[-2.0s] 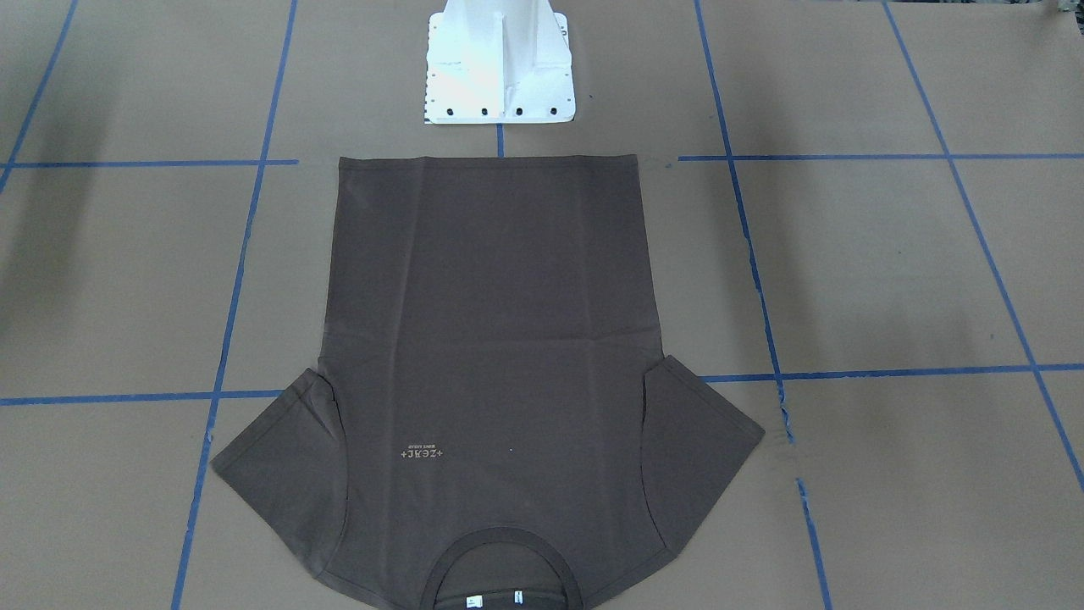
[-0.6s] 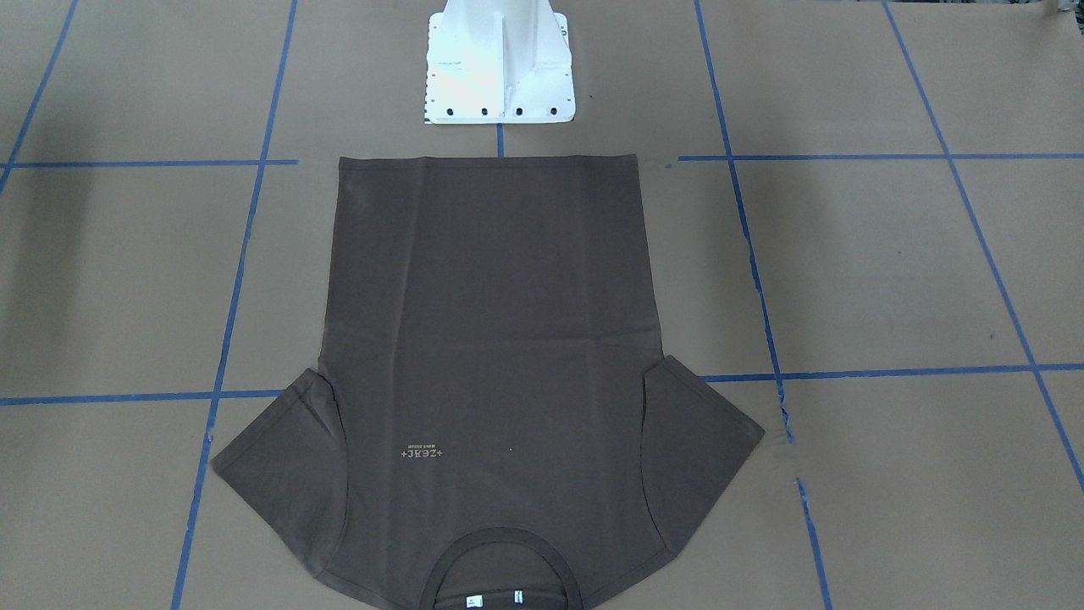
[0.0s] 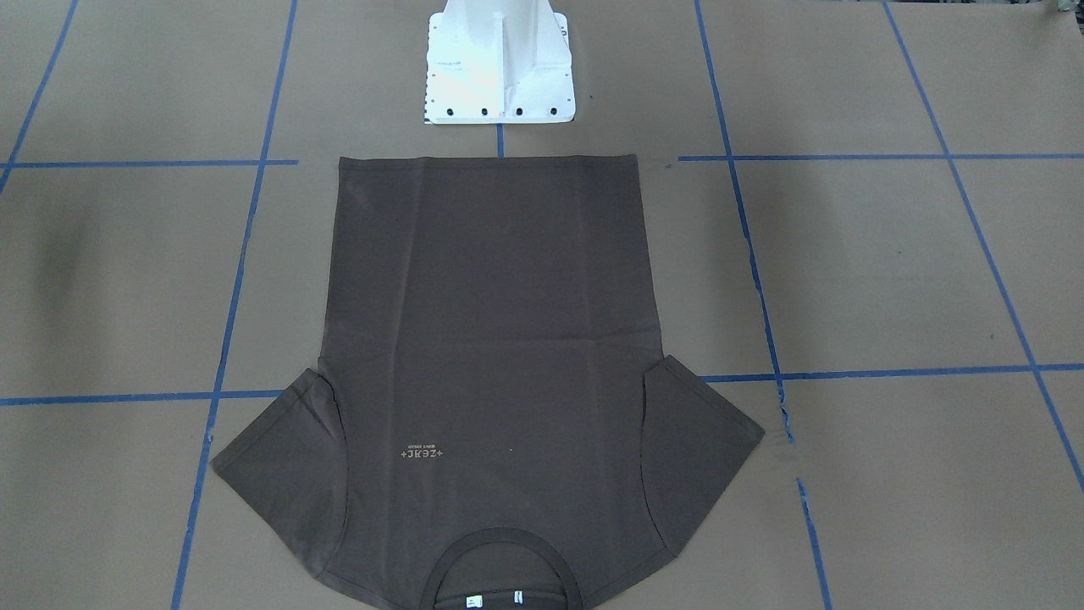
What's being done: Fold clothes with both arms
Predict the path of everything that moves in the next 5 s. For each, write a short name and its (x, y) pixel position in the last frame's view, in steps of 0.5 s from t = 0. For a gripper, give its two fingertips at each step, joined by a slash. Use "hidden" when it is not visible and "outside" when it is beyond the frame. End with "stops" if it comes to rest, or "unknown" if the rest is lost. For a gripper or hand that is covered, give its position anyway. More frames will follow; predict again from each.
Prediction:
robot's right gripper: outside (102, 414)/(21, 424) (228, 471)/(167, 477) (249, 468)/(197, 472) (246, 468)/(197, 471) (249, 466)/(202, 469) (238, 470)/(228, 471) (270, 476)/(268, 476) (367, 461)/(365, 461) (401, 451)/(375, 450) (384, 440)/(309, 445)

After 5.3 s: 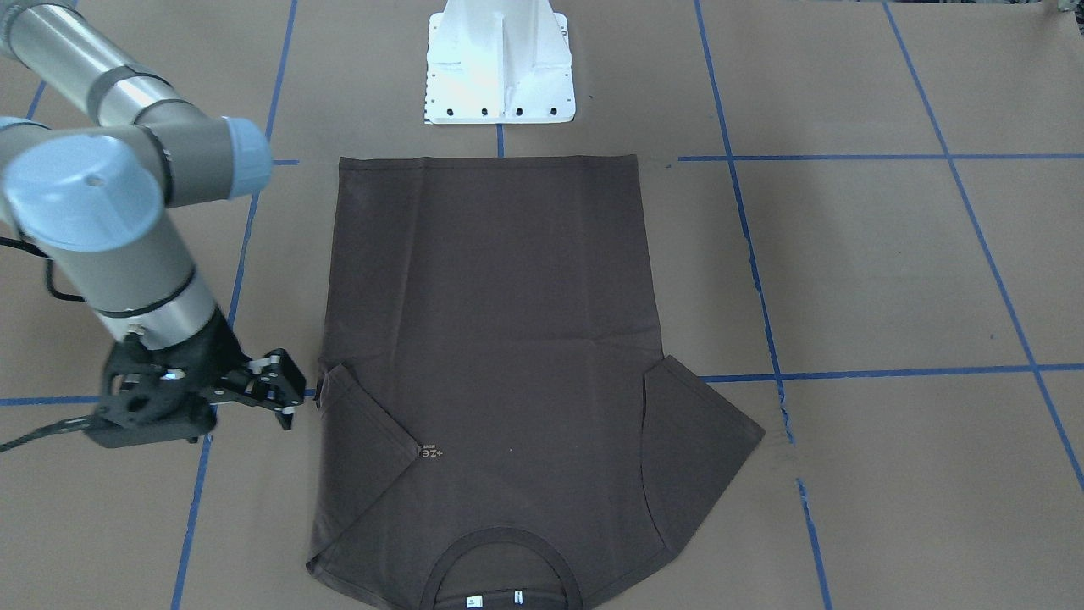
robot's left gripper: outside (1043, 322)/(967, 296) (897, 396)/(838, 387) (830, 427)/(786, 426) (789, 431)/(750, 432) (769, 435)/(732, 435) (768, 435)/(733, 435) (762, 434)/(734, 434) (741, 435)/(740, 435) (690, 428)/(689, 428) (638, 423)/(637, 423)
robot's right gripper: (295, 424)/(212, 436) (51, 381)/outside outside stops

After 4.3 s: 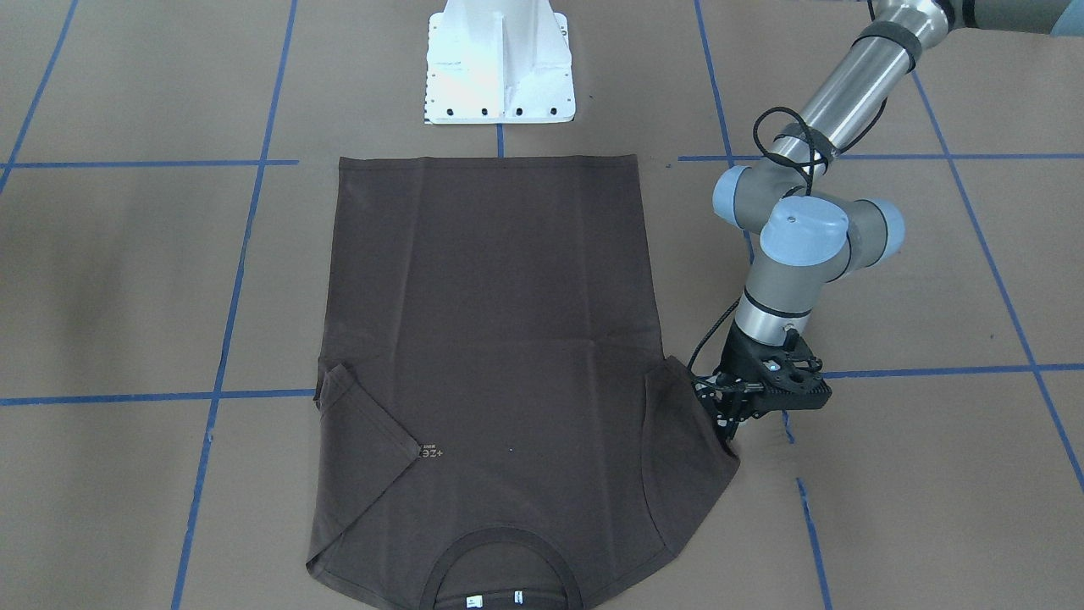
robot's left gripper: (724, 435)/(722, 435) (654, 420)/(652, 420) (629, 430)/(628, 430) (620, 440)/(619, 440) (621, 418)/(581, 421) (642, 334)/(579, 327) (646, 237)/(589, 225) (641, 161)/(594, 159) (638, 152)/(614, 155) (636, 153)/(618, 156) (630, 159)/(613, 161)
robot's right gripper: outside outside outside outside outside (172, 293)/(96, 313) (333, 205)/(271, 209) (371, 150)/(319, 151) stops

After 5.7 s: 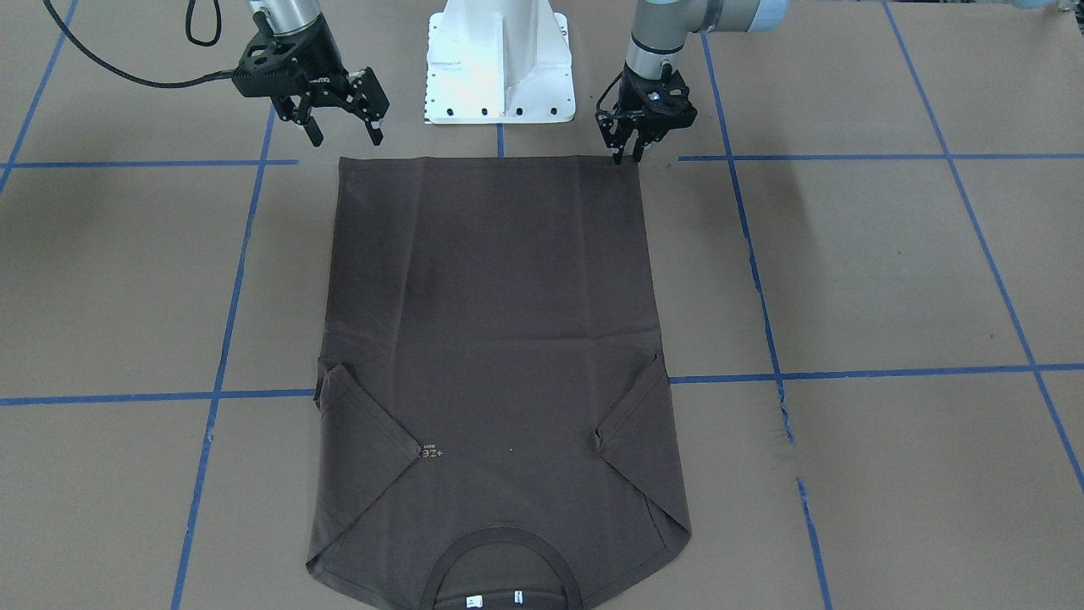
robot's right gripper: (378, 143)/(323, 145) (378, 143)/(323, 145) (378, 143)/(323, 145) (378, 143)/(323, 145) (377, 144)/(323, 145) (372, 158)/(336, 156) (367, 171)/(334, 167) (356, 169)/(324, 165) (356, 165)/(327, 161) (359, 163)/(332, 159) (356, 163)/(338, 160)

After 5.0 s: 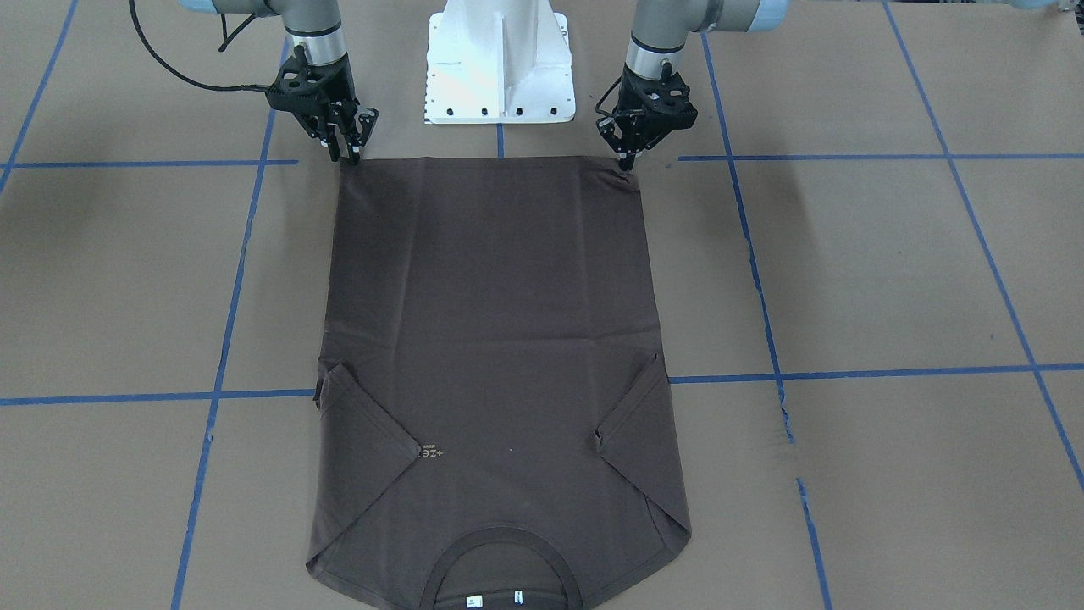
dark brown T-shirt: (495, 390) (495, 390) (495, 390) (498, 358) (501, 319) (504, 283) (507, 293) (510, 336) (511, 354) stops
robot's left gripper: (625, 170)/(624, 170) (624, 170)/(624, 170) (624, 170)/(624, 170) (622, 136)/(622, 136) (636, 29)/(636, 29) (637, 48)/(637, 48) (674, 119)/(674, 119) (678, 223)/(677, 223) (675, 326)/(674, 326) (683, 365)/(682, 365) (682, 383)/(682, 383)
robot's right gripper: (357, 163)/(338, 160) (354, 163)/(341, 161) (349, 161)/(349, 161) (358, 135)/(357, 135) (339, 36)/(338, 36) (334, 48)/(333, 48) (331, 130)/(330, 130) (342, 247)/(341, 247) (329, 350)/(328, 350) (335, 401)/(334, 401) (332, 413)/(331, 412)

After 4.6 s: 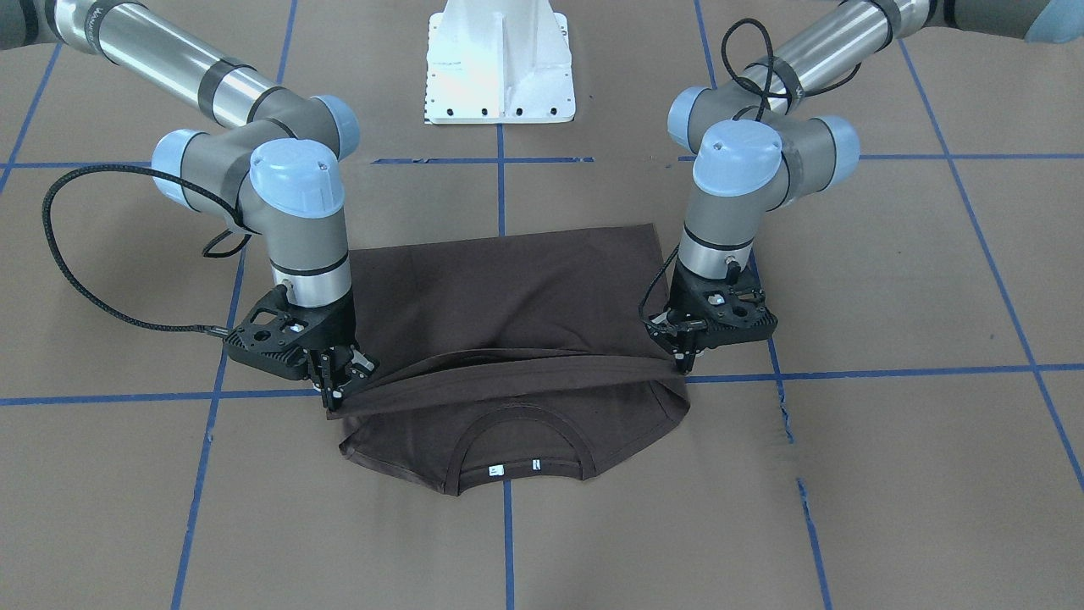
dark brown T-shirt: (510, 358) (509, 358) (508, 359) (508, 359) (508, 359) (508, 359) (515, 363) (539, 375) (562, 387) (585, 401) (608, 427)
robot's left gripper: (683, 367)/(682, 367) (683, 384)/(682, 384) (689, 389)/(688, 389) (725, 361)/(677, 357) (721, 278)/(670, 274) (670, 248)/(640, 248) (653, 235)/(629, 236) (643, 236)/(643, 236) (706, 284)/(705, 284) (784, 421)/(782, 421) (809, 520)/(808, 521)
robot's right gripper: (335, 404)/(334, 404) (331, 413)/(330, 413) (330, 415)/(325, 414) (358, 408)/(309, 400) (370, 393)/(302, 387) (367, 392)/(300, 385) (363, 391)/(296, 384) (361, 390)/(295, 383) (361, 390)/(295, 383) (363, 389)/(296, 382) (373, 381)/(306, 375)

